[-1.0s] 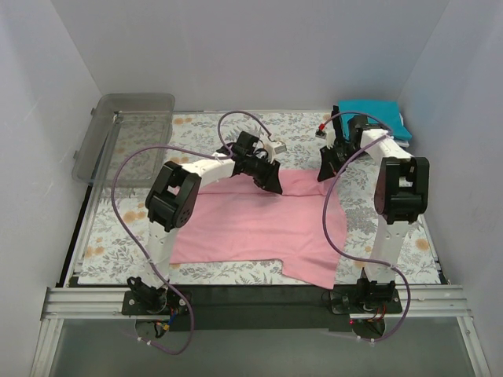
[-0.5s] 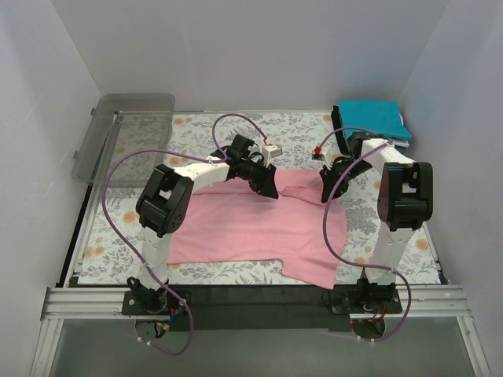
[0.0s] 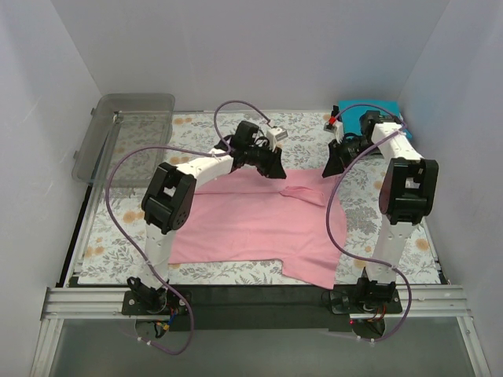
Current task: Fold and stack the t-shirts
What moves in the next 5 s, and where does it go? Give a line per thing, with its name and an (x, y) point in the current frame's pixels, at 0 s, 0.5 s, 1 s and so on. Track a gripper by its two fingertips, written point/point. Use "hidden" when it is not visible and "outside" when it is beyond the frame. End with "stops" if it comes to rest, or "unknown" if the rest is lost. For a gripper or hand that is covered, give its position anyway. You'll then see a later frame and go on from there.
pink t-shirt: (259, 221) (259, 221) (259, 221) (259, 221) (259, 221) (263, 204) (264, 196) stops
robot's left gripper: (284, 176)/(286, 177) (293, 183)/(295, 184) (291, 201)/(292, 202) (246, 168)/(252, 172) (201, 181)/(209, 182) (202, 161)/(210, 162) (198, 154)/(209, 159) (190, 203)/(198, 208) (187, 209)/(196, 215) (186, 216)/(194, 222) (183, 226)/(187, 234)
robot's right gripper: (322, 176)/(323, 175) (316, 186)/(316, 186) (317, 204)/(317, 204) (313, 184)/(320, 181) (312, 183)/(320, 180) (311, 163)/(322, 159) (318, 170)/(329, 158) (332, 254)/(335, 240) (329, 255)/(332, 241) (333, 254)/(334, 248) (333, 250)/(333, 250)

